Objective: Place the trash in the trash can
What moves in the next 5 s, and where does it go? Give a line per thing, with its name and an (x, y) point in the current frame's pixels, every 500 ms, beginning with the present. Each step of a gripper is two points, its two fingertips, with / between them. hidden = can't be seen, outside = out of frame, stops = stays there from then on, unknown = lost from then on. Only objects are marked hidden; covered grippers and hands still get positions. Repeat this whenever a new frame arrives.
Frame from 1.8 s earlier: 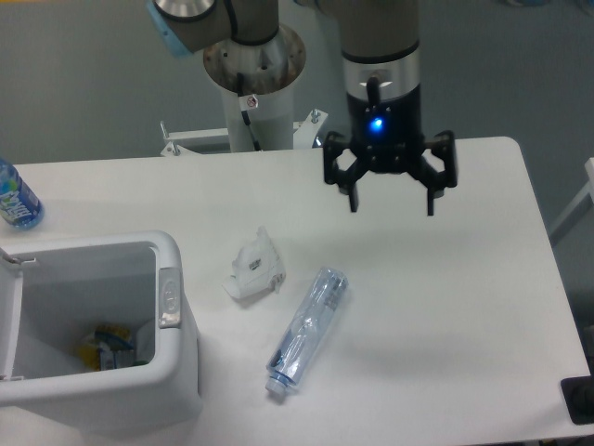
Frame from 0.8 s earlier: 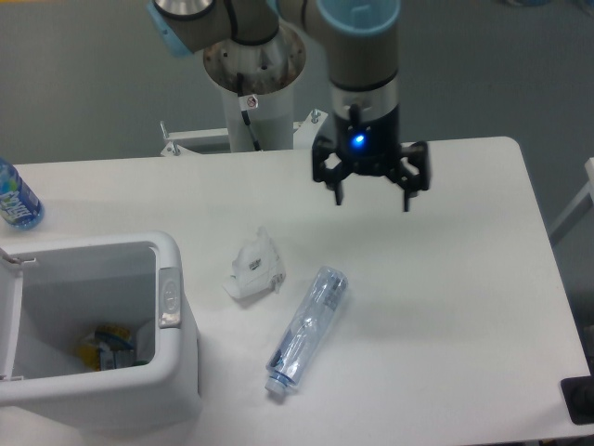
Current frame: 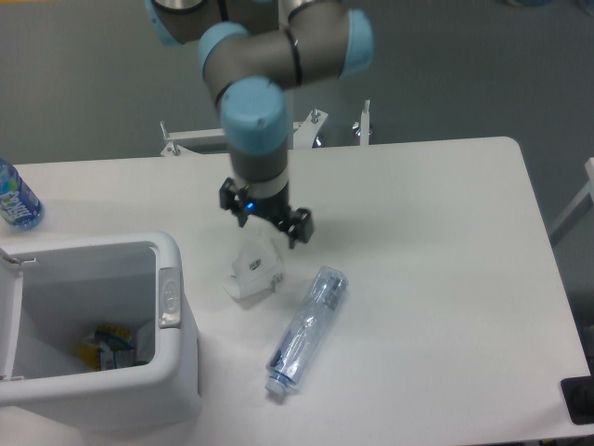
crumpled white wrapper: (255, 269) (255, 271) (254, 271) (250, 259) (269, 238) (199, 260) (129, 282) (119, 322) (136, 347) stops
gripper: (292, 242)/(246, 222) (267, 264)/(225, 241) (252, 259)/(252, 259) (258, 243)/(258, 243) (291, 199)/(291, 199) (290, 194)/(290, 194) (168, 235)/(168, 235) (160, 277)/(85, 240) (206, 277)/(131, 252) (328, 271)/(259, 273) (362, 315)/(301, 305)

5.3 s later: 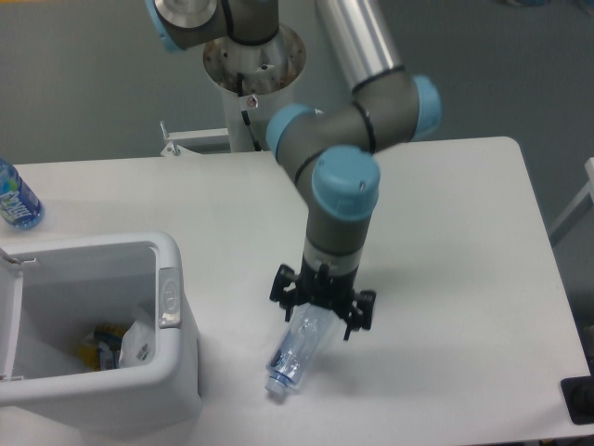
clear plastic bottle: (307, 331) (307, 331) (307, 331) (307, 331) (307, 331) (305, 332) (324, 334) (354, 339) (320, 337) (202, 327) (84, 318)
gripper: (345, 331)/(292, 313) (314, 357)/(266, 337) (315, 368)/(268, 348) (312, 368)/(266, 349) (310, 366)/(276, 352) (311, 368)/(278, 355) (322, 366)/(288, 353) (368, 384)/(322, 373) (399, 353)/(338, 352) (242, 353)/(177, 347) (90, 364)/(27, 349)

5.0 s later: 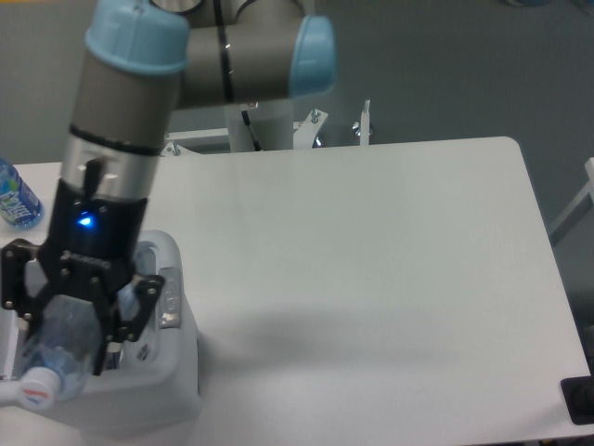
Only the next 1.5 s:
clear plastic bottle: (84, 318) (84, 348) (81, 359) (81, 359)
gripper: (90, 364)/(27, 349) (93, 362)/(3, 338) (303, 312)/(210, 305) (451, 239)/(367, 251)

